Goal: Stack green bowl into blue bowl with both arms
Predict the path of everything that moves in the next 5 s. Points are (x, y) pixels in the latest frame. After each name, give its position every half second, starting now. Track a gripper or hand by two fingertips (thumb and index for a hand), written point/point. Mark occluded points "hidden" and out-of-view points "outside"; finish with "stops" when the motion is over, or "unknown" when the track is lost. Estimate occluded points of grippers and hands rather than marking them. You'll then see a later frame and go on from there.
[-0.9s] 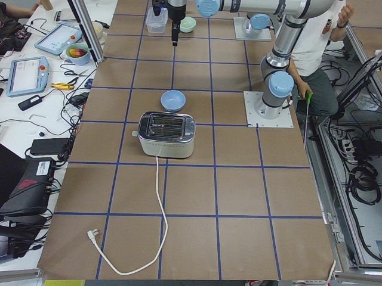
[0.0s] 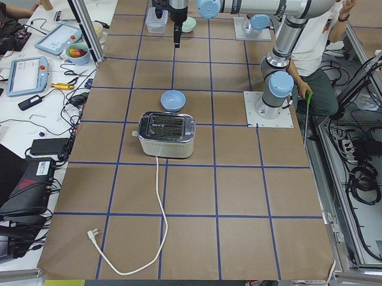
blue bowl: (173, 101) (173, 101) (173, 101) (173, 101) (173, 101) (172, 88) (173, 70) (176, 53) (176, 57) stops
black robot gripper: (177, 48)/(177, 45) (176, 69)/(176, 65) (175, 82)/(175, 79) (176, 89)/(176, 86) (177, 96)/(177, 93) (174, 84)/(174, 80) (173, 65)/(173, 62) (176, 48)/(176, 46) (176, 49)/(176, 47) (170, 49)/(170, 46) (164, 48)/(164, 45)
human hand on the right: (345, 2)/(351, 0) (345, 2)/(351, 0) (345, 2)/(350, 0) (344, 3)/(349, 0) (343, 4)/(348, 1) (343, 4)/(348, 1) (343, 4)/(349, 0) (344, 3)/(349, 0) (344, 5)/(348, 2) (334, 29)/(336, 29) (325, 52)/(324, 55)

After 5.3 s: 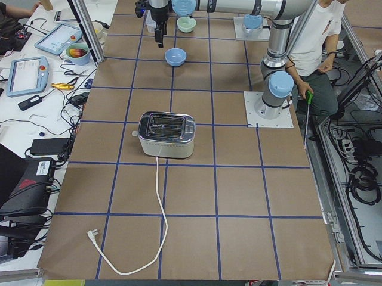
green bowl: (186, 24) (186, 24) (185, 23) (185, 23) (181, 30) (177, 38) (174, 45) (175, 48) (175, 52) stops
black robot gripper: (161, 48)/(161, 44) (164, 50)/(164, 46) (167, 53)/(168, 49) (171, 55)/(171, 51) stops

